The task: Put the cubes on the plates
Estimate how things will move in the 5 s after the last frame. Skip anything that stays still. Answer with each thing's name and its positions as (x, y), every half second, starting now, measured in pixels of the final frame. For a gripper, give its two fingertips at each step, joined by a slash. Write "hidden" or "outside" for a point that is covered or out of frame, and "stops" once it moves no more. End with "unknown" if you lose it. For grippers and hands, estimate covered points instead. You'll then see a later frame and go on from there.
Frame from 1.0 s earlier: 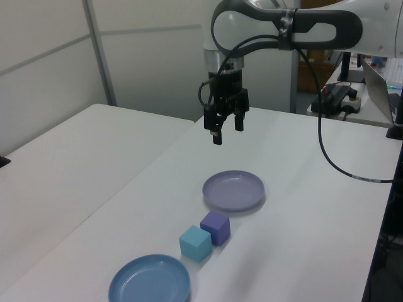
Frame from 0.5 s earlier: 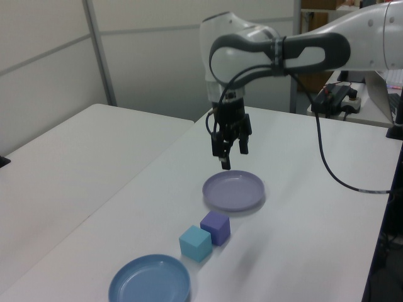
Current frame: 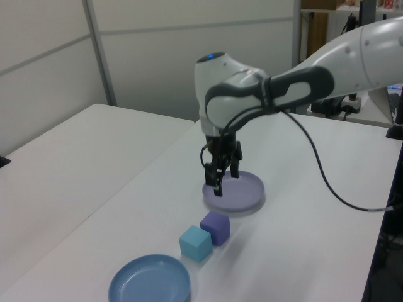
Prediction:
purple cube: (215, 228) (215, 228) (215, 228) (215, 225) (222, 205) (235, 182) (234, 189) stops
gripper: (235, 178)/(220, 194) (227, 198)/(212, 218) (225, 211)/(210, 232) (224, 218)/(214, 232) (227, 192)/(216, 203) (247, 176)/(235, 185) (248, 169)/(228, 182) (232, 168)/(211, 183) (212, 208)/(186, 224) (205, 231)/(180, 249) (203, 237)/(186, 250)

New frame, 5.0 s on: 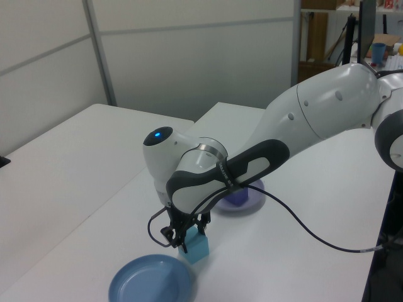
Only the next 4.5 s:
light blue cube: (193, 245) (182, 227) (172, 254) (154, 274) (152, 277) stops
gripper: (203, 237)/(186, 249) (192, 221)/(175, 231) (182, 244)/(163, 256) (186, 239)/(156, 257) (211, 192)/(186, 211) (253, 138)/(235, 153) (266, 126)/(247, 141) stops

